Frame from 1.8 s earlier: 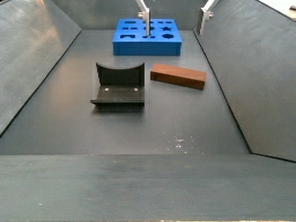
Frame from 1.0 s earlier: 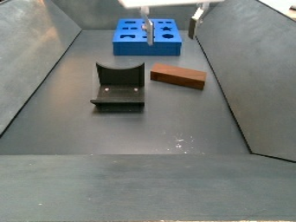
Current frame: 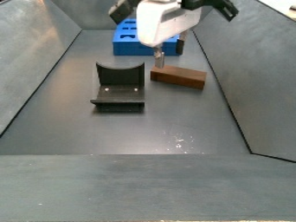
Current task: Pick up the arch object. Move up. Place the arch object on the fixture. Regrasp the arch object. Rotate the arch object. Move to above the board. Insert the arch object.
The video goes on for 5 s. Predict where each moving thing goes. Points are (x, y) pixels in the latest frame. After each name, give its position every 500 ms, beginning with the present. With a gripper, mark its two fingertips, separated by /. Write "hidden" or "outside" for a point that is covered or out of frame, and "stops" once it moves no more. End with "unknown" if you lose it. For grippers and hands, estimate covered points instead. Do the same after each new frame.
brown arch block: (178, 76) (178, 76) (177, 79) (177, 79) (176, 76) (174, 74) (177, 55) (180, 36) (182, 17) (170, 15) (155, 14)
gripper: (160, 66)/(177, 54) (161, 74)/(173, 62) (162, 79)/(168, 73) (161, 79)/(167, 73) (160, 78)/(166, 73) (159, 74)/(165, 68) (160, 61)/(166, 55) (161, 42)/(167, 37) (163, 18)/(170, 14) (151, 13)/(163, 11) (134, 11)/(150, 11)

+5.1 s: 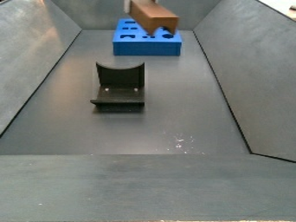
brown arch block: (151, 14) (126, 16) (119, 26) (121, 26) (124, 27) (123, 43) (122, 60) (121, 70) stops
gripper: (131, 11)/(148, 11) (119, 10)/(137, 12) (112, 16)/(129, 18) (112, 15)/(129, 15) (114, 12)/(130, 12) (114, 15)/(131, 15) (116, 43)/(131, 43) (106, 51)/(138, 51) (101, 25)/(137, 26) outside outside

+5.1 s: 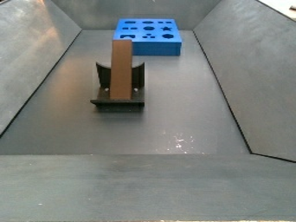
brown arch block: (121, 70) (121, 70) (121, 70) (121, 70) (121, 70) (121, 70) (121, 70) (121, 70) (121, 69) (131, 59) (149, 35)
gripper: outside outside outside outside outside outside (98, 9)/(136, 6) (103, 38)/(137, 34) (111, 56)/(131, 54) (121, 45)/(138, 43) (137, 20)/(156, 19)

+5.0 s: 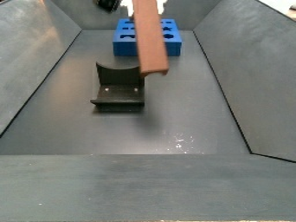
brown arch block: (149, 35) (179, 17) (185, 18) (185, 21) (184, 24) (188, 25) stops
gripper: (137, 20)/(156, 19) outside outside outside outside outside outside outside outside outside outside

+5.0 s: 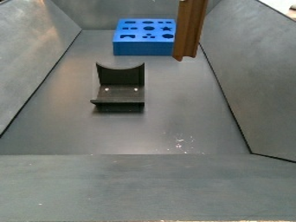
brown arch block: (190, 25) (190, 27) (191, 30) (189, 43) (186, 63) (185, 65) stops
gripper: outside outside outside (198, 28)/(181, 28) (193, 51)/(177, 51) (193, 52)/(177, 52) (199, 52)/(170, 52) (206, 34)/(168, 34) (210, 18)/(171, 19) (206, 17)/(174, 21) (201, 15)/(180, 23)

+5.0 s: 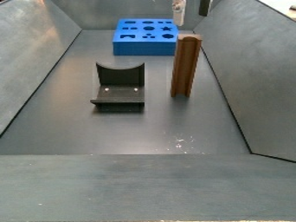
brown arch block: (185, 66) (185, 66) (185, 66) (185, 66) (185, 66) (185, 66) (185, 66) (185, 66) (187, 63) (189, 59) (191, 54)
gripper: (201, 15)/(180, 23) (195, 14)/(186, 25) (188, 14)/(194, 26) (182, 14)/(201, 26) (177, 14)/(207, 25) (173, 16)/(211, 23) (171, 17)/(212, 21) (171, 20)/(211, 21) (170, 42)/(207, 41) (178, 55)/(194, 55) (183, 37)/(200, 36)

